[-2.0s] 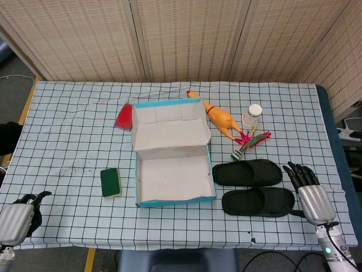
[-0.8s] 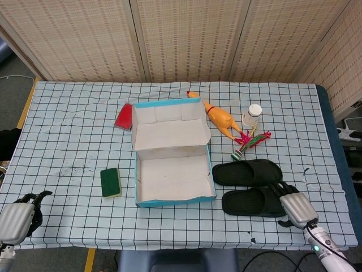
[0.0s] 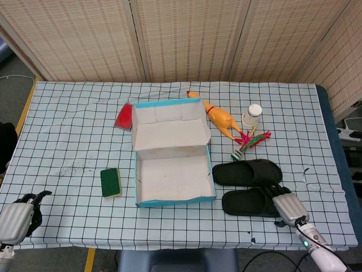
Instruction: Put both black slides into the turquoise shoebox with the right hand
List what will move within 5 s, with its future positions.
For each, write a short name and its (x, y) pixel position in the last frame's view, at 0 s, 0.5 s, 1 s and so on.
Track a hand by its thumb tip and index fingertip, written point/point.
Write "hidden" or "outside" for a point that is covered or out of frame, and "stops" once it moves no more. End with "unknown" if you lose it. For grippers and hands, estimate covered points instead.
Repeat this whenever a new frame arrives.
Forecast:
black slide sandal: (258, 202) (258, 203) (257, 203) (261, 202) (217, 197) (186, 185) (177, 178) (179, 185) stops
black slide sandal: (247, 173) (247, 173) (247, 173) (247, 173) (247, 173) (247, 173) (249, 173) (249, 173) (254, 173) stops
right hand: (274, 223)/(264, 188) (271, 218)/(262, 188) (271, 218)/(262, 188) (276, 220)/(266, 186) (235, 211)/(221, 179) (204, 199)/(190, 168) (195, 193)/(182, 162) (196, 199)/(181, 168) (199, 199)/(185, 170) (200, 197)/(183, 163) (215, 186)/(203, 148)

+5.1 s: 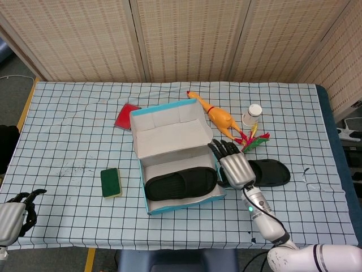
black slide sandal: (255, 173) (255, 173) (255, 173) (255, 174) (252, 171) (237, 162) (193, 162) (179, 159) (174, 157) stops
right hand: (218, 183)/(208, 144) (254, 189)/(246, 153) (260, 191)/(252, 156) (260, 189)/(254, 158) (258, 185)/(252, 156) (247, 181)/(238, 148) (209, 181)/(193, 148) (194, 175)/(179, 146) (189, 173)/(173, 143) (187, 173)/(172, 142) (187, 173)/(171, 138)

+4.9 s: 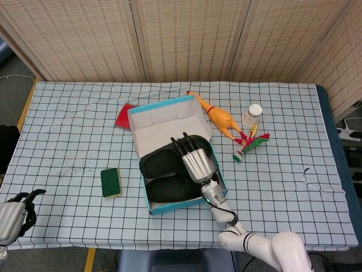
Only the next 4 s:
black slide sandal: (183, 186) (183, 187) (183, 188) (184, 189) (186, 192) stops
black slide sandal: (175, 157) (175, 158) (176, 160) (177, 163) (179, 164) (181, 166) stops
right hand: (187, 173)/(171, 138) (187, 175)/(170, 141) (185, 177)/(171, 150) (182, 178)/(171, 158) (181, 179)/(171, 162) (181, 181)/(172, 164) (181, 181)/(172, 162) (203, 180)/(195, 159) (234, 178)/(230, 159)

